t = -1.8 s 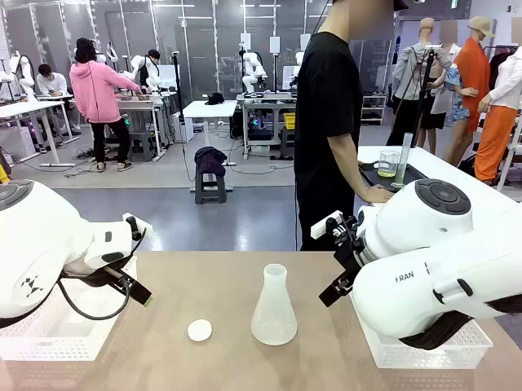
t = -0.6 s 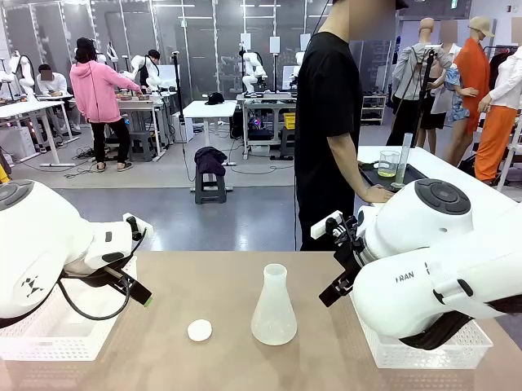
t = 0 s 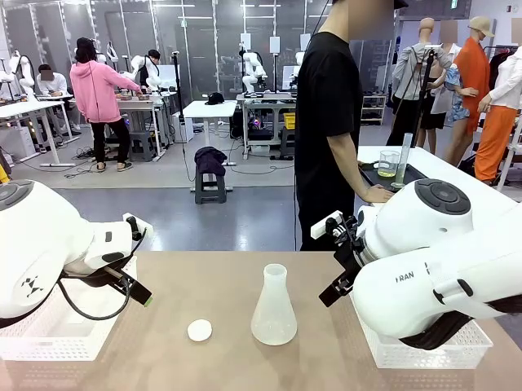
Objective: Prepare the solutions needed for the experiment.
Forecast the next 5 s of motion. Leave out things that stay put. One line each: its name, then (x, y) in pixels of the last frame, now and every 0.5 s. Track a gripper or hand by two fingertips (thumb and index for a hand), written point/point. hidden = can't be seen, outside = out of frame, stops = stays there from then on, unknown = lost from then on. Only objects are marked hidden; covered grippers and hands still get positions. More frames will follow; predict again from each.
clear graduated cylinder: (403, 162) (403, 162) (403, 162) (403, 162) (402, 162) (401, 161) (399, 159) (360, 157) (308, 156) (255, 160) (228, 170)
clear measuring beaker with handle: (388, 164) (388, 164) (388, 164) hidden hidden (388, 164) (388, 164) (375, 164) (350, 165) (304, 168) (283, 177)
hand on the left: (387, 191)/(396, 195) (387, 191)/(396, 195) (387, 191)/(396, 195) (383, 179)/(395, 184) (388, 164)/(397, 169) (392, 157)/(399, 162) (393, 163)/(399, 170) (357, 163)/(361, 171) (310, 162)/(311, 172) (260, 164)/(256, 175) (234, 171)/(228, 185)
hand on the right: outside outside outside outside outside outside outside outside (342, 157)/(358, 165) (302, 158)/(316, 170) (282, 166)/(296, 182)
robot's left gripper: (148, 302)/(122, 284) (149, 298)/(123, 280) (172, 261)/(143, 255) (150, 228)/(134, 254) (152, 203)/(147, 241) (159, 207)/(152, 243) stops
robot's right gripper: (352, 281)/(324, 301) (331, 277)/(304, 298) (324, 240)/(294, 251) (308, 228)/(286, 208) (300, 236)/(283, 206) (298, 238)/(281, 209) (346, 236)/(323, 237) (394, 219)/(387, 242) (397, 219)/(394, 244) (394, 232)/(399, 257) (393, 254)/(408, 276)

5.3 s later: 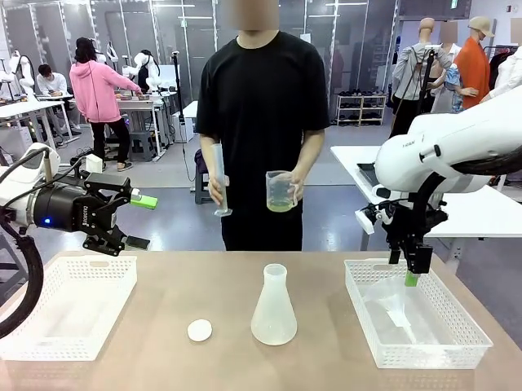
translucent plastic funnel: (391, 301) (391, 301) (391, 301) (391, 301) (390, 297) (394, 278) (402, 236) (411, 200) (384, 182) (334, 175) (288, 173)
clear graduated cylinder: (220, 181) (217, 200) (209, 209) (197, 216) (191, 222) (190, 223) (195, 221) (202, 221) (206, 222) stops
clear measuring beaker with handle: (281, 191) (284, 212) (282, 219) (277, 219) (274, 218) (269, 221) (268, 224) (271, 227) (273, 228) stops
hand on the left: (227, 180)/(221, 198) (225, 199)/(218, 219) (218, 208)/(212, 228) (206, 216)/(201, 235) (199, 220)/(195, 238) (199, 221)/(195, 239) (204, 220)/(199, 238) (212, 221)/(207, 238) (215, 221)/(211, 238) stops
hand on the right: (279, 178)/(295, 196) (278, 196)/(298, 213) (275, 203)/(298, 218) (269, 202)/(294, 216) (262, 200)/(291, 215) (257, 204)/(286, 219) (257, 208)/(284, 224) (259, 211)/(285, 229) (261, 212)/(287, 230) (263, 212)/(290, 229) (265, 211)/(292, 228)
robot's right gripper: (393, 266)/(408, 286) (388, 280)/(403, 298) (388, 287)/(400, 301) (388, 294)/(392, 299) (390, 295)/(391, 296) (394, 276)/(395, 278) (409, 217)/(409, 219) (419, 191)/(419, 193) (418, 193)/(418, 196) (383, 185)/(383, 188) (282, 186)/(283, 189)

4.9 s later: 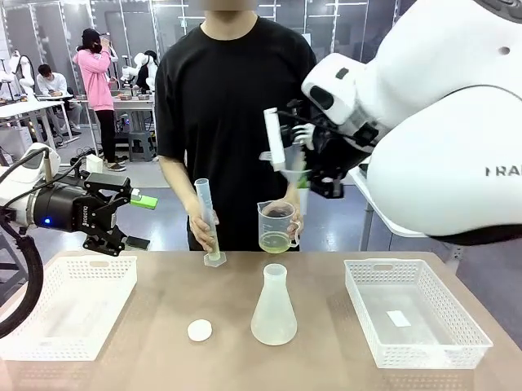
translucent plastic funnel: (294, 170) (261, 182) (264, 182) (265, 198) (265, 214) (267, 224) (270, 231) (272, 238) (271, 246) (272, 260) (272, 260)
robot's right gripper: (297, 182)/(297, 185) (270, 195)/(271, 198) (273, 195)/(274, 198) (272, 208)/(273, 211) (271, 226)/(271, 229) (273, 236)/(274, 239) (275, 241)/(276, 243) (275, 247)/(276, 250) (273, 251)/(276, 262) stops

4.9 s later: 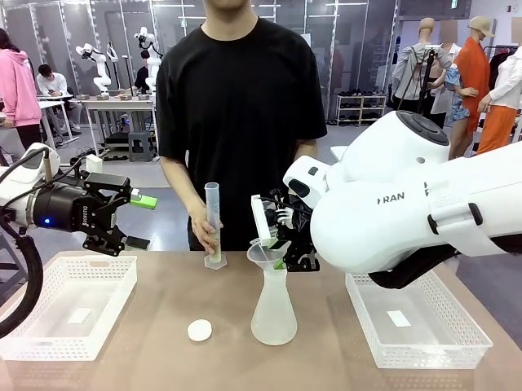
clear measuring beaker with handle: (283, 228) (282, 229) (282, 230) (285, 225) (298, 217) (315, 216) (319, 222) (318, 220) (318, 218) stops
hand on the left: (222, 226)/(216, 240) (222, 227)/(216, 241) (222, 228)/(215, 241) (221, 227)/(215, 241) (217, 226)/(211, 239) (210, 219)/(208, 237) (214, 224)/(209, 244) (213, 221)/(206, 242) (213, 220)/(206, 239) (214, 219)/(206, 238) (214, 216)/(206, 235)
hand on the right: (272, 212)/(299, 229) (271, 212)/(298, 230) (270, 213)/(297, 230) (271, 209)/(301, 224) (285, 202)/(318, 215) (293, 208)/(332, 204) (295, 228)/(326, 204) (297, 231)/(319, 205) (297, 230)/(315, 205) (297, 228)/(313, 204) (296, 226)/(312, 201)
robot's right gripper: (272, 249)/(276, 266) (272, 249)/(276, 266) (272, 230)/(277, 248) (329, 204)/(332, 223) (371, 228)/(365, 239) (360, 212)/(351, 213) (367, 227)/(357, 225) (381, 244)/(376, 227) (370, 235)/(367, 215) stops

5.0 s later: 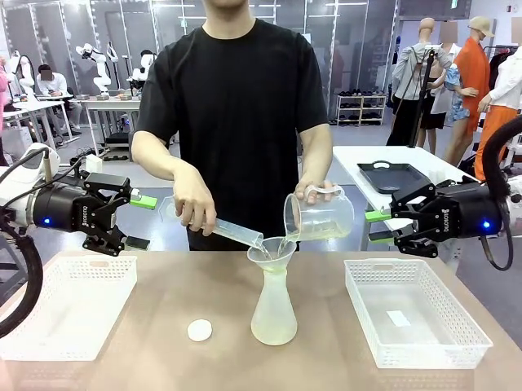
clear graduated cylinder: (211, 226) (211, 222) (214, 219) (218, 219) (210, 208) (201, 212) (220, 210) (284, 205) (348, 226) (369, 251) (371, 256)
clear measuring beaker with handle: (318, 215) (315, 213) (310, 212) (311, 213) (310, 209) (298, 210) (310, 210) (363, 223) (402, 253) (407, 273) (405, 276)
hand on the left: (214, 216)/(206, 235) (215, 213)/(206, 231) (218, 209)/(208, 228) (221, 210)/(214, 229) (218, 206)/(215, 225) (210, 212)/(207, 228) (225, 210)/(224, 223) (287, 200)/(289, 213) (351, 218)/(353, 232) (371, 244)/(375, 258) (306, 233)/(314, 240)
hand on the right: (296, 226)/(312, 201) (294, 224)/(304, 200) (297, 226)/(294, 199) (295, 225)/(302, 198) (291, 203)/(324, 201) (278, 200)/(316, 205) (291, 200)/(328, 204) (344, 211)/(377, 215) (382, 239)/(421, 239) (384, 254)/(434, 254) (363, 220)/(391, 223)
robot's right gripper: (368, 238)/(365, 218) (372, 244)/(367, 211) (371, 243)/(367, 213) (371, 243)/(367, 213) (371, 243)/(367, 213) (371, 243)/(367, 213) (371, 243)/(367, 213) (372, 245)/(365, 216) (369, 223)/(353, 201) (363, 204)/(340, 188) (364, 203)/(341, 186)

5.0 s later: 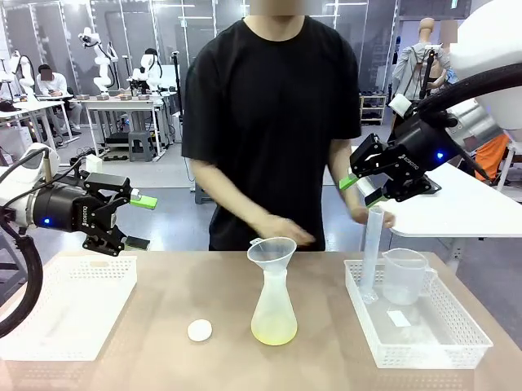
translucent plastic funnel: (272, 260) (272, 260) (272, 260) (272, 260) (272, 260) (272, 260) (272, 260) (272, 261) (268, 253) (274, 235) (281, 217)
hand on the left: (306, 233)/(314, 240) (220, 234)/(226, 241) (219, 231)/(225, 237) (221, 238)/(227, 245) (222, 247)/(228, 257) stops
hand on the right: (363, 220)/(391, 223) (294, 239)/(300, 249) (290, 236)/(298, 248) (295, 240)/(302, 250) (302, 244)/(308, 252) stops
robot's right gripper: (364, 203)/(341, 186) (343, 216)/(318, 205) (322, 227)/(296, 221) (313, 234)/(288, 230) (307, 245)/(281, 244) (298, 255)/(280, 254) (289, 257)/(288, 257) (287, 257)/(286, 257) (281, 249)/(280, 249) (281, 233)/(279, 233) (285, 206)/(284, 206)

